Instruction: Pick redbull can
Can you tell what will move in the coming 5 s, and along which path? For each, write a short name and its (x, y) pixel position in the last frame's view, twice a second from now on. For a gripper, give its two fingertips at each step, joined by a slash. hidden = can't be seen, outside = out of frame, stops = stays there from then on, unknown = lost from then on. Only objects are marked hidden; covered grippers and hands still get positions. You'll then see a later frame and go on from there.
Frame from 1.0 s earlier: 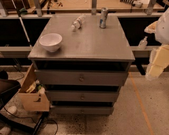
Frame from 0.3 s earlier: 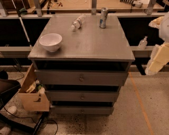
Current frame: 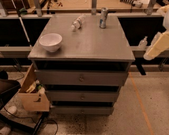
robot gripper: (147, 57)/(148, 50) (145, 37)/(148, 33) (137, 18)/(139, 14) (137, 16)/(139, 12) (130, 13)/(133, 10) (122, 11)/(125, 8) (115, 12)/(118, 9) (107, 13)/(111, 10) (99, 15)/(102, 12) (94, 17)/(98, 13) (93, 17)/(97, 14)

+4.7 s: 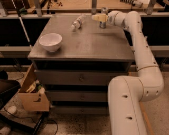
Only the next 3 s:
Red Bull can: (104, 18) (102, 18) (101, 18) (100, 18) (99, 19) (102, 16) (111, 9)
robot gripper: (93, 18)/(97, 14) (93, 17)/(97, 14) (94, 17)/(98, 14) (95, 17)/(99, 14) (95, 17)/(99, 14) (98, 15)/(102, 12) (107, 7)/(111, 5)

